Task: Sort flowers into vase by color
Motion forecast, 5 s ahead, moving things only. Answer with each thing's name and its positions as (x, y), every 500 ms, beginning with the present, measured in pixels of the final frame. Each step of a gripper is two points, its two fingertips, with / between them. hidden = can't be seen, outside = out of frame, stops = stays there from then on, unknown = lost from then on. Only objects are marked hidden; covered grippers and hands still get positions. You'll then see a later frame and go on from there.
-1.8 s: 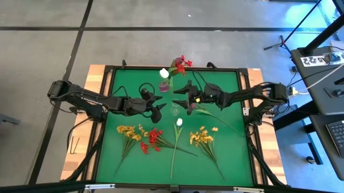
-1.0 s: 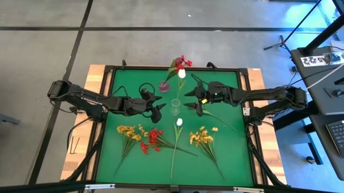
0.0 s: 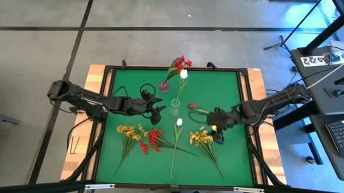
yellow flower bunch: (206, 146) (206, 146) (206, 146) (206, 146) (206, 145) (207, 141) (207, 137) (204, 137) (201, 129) (199, 122) (196, 111)
robot's right gripper: (207, 135)/(208, 126) (213, 139)/(217, 132) (212, 146)/(216, 140) (215, 159)/(218, 153) (214, 162)/(217, 155) (216, 148)/(221, 141) (216, 149)/(219, 143) (216, 145)/(217, 145) (213, 141)/(213, 140) (199, 129)/(199, 128) (188, 117)/(188, 116)

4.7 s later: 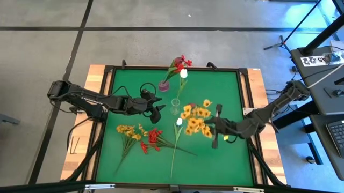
yellow flower bunch: (198, 121) (194, 105) (190, 91) (181, 92) (177, 91) (177, 94) (176, 97) stops
robot's left gripper: (162, 100)/(165, 106) (162, 100)/(165, 106) (161, 100)/(164, 106) (161, 100)/(164, 106) (161, 100)/(164, 106) (160, 100)/(164, 106) (160, 101)/(164, 106) (160, 101)/(164, 107) (157, 104)/(160, 110) (149, 116)/(152, 121) (134, 140)/(137, 145)
robot's right gripper: (196, 123)/(196, 122) (183, 105)/(183, 105) (181, 95)/(181, 94) (177, 95)/(177, 95) (176, 97)/(177, 95) (176, 99)/(177, 94) (176, 102)/(178, 93) (180, 106)/(181, 95) (187, 111)/(187, 100) (197, 115)/(198, 102) (202, 116)/(204, 104)

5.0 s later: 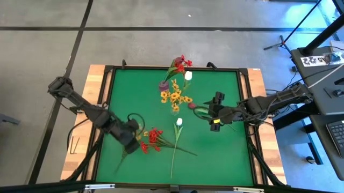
yellow flower bunch: (129, 142) (129, 142) (129, 142) (129, 142) (134, 135) (141, 127) (147, 119) (155, 121) (167, 114) (182, 102) (188, 100)
robot's left gripper: (134, 140)/(137, 145) (124, 146)/(129, 151) (120, 148)/(127, 154) (122, 151)/(130, 157) (120, 150)/(125, 155) (122, 139)/(122, 140) (140, 125)/(141, 125) (152, 120)/(152, 121) (177, 121)/(177, 122) (191, 110)/(191, 110) (191, 112)/(191, 113)
robot's right gripper: (202, 116)/(204, 104) (202, 116)/(204, 104) (201, 116)/(204, 104) (201, 116)/(204, 104) (201, 116)/(204, 104) (201, 116)/(204, 104) (201, 116)/(203, 104) (195, 122)/(196, 109) (194, 128)/(191, 113) (190, 124)/(188, 108) (186, 114)/(186, 109)

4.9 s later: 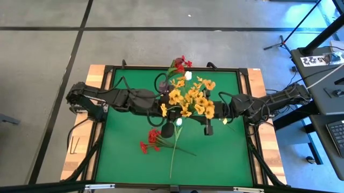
yellow flower bunch: (188, 100) (188, 100) (204, 89) (215, 78) (217, 73) (211, 74) (196, 77) (183, 80) (177, 83) (176, 89) (177, 91)
robot's left gripper: (191, 112)/(191, 114) (191, 109)/(191, 111) (181, 97)/(182, 106) (163, 91)/(166, 100) (152, 86)/(157, 94) (153, 89)/(157, 96) (155, 90)/(158, 96) stops
robot's right gripper: (186, 115)/(186, 107) (185, 112)/(185, 111) (192, 101)/(192, 100) (204, 92)/(204, 91) (205, 86)/(205, 86) (199, 88)/(199, 88) (188, 91)/(188, 91) (178, 95)/(178, 94) (177, 97)/(177, 97) (176, 99)/(177, 97) (177, 103)/(177, 96)

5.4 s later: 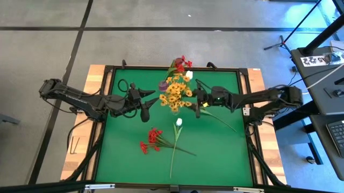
dark pink tulip: (208, 114) (208, 114) (208, 114) (208, 114) (208, 114) (208, 113) (207, 105) (206, 87) (201, 80) (196, 85) (190, 88)
robot's left gripper: (155, 92)/(158, 98) (155, 93)/(158, 99) (150, 91)/(153, 96) (151, 102)/(154, 108) (152, 106)/(155, 112) (152, 106)/(155, 112) (152, 105)/(155, 111) (154, 99)/(157, 105) (153, 93)/(156, 101) (162, 96)/(163, 104) (175, 93)/(177, 102)
robot's right gripper: (182, 104)/(182, 96) (192, 103)/(193, 96) (196, 114)/(197, 107) (202, 117)/(204, 110) (211, 116)/(215, 111) (213, 117)/(214, 114) (211, 109)/(212, 108) (211, 91)/(211, 91) (201, 88)/(201, 88) (192, 95)/(192, 95) (184, 99)/(184, 99)

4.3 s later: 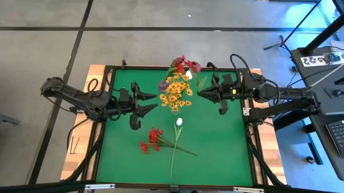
dark pink tulip: (198, 84) (192, 87) (186, 90) (182, 92) (179, 93) (179, 93) (163, 84) (147, 75) (146, 65) (162, 62) (164, 63)
robot's left gripper: (157, 97)/(157, 105) (171, 94)/(173, 103) (178, 90)/(180, 99) (183, 92)/(183, 102) (183, 89)/(184, 98) (183, 95)/(183, 99) (182, 98)/(182, 98) (157, 85)/(157, 85) (149, 67)/(149, 68) (165, 64)/(165, 64) (164, 64)/(164, 64)
robot's right gripper: (197, 93)/(197, 93) (186, 97)/(186, 97) (184, 99)/(183, 99) (184, 99)/(183, 99) (180, 101)/(180, 101) (181, 102)/(180, 102) (183, 103)/(182, 101) (202, 100)/(199, 90) (202, 91)/(204, 83) (202, 88)/(206, 81) (202, 92)/(206, 85)

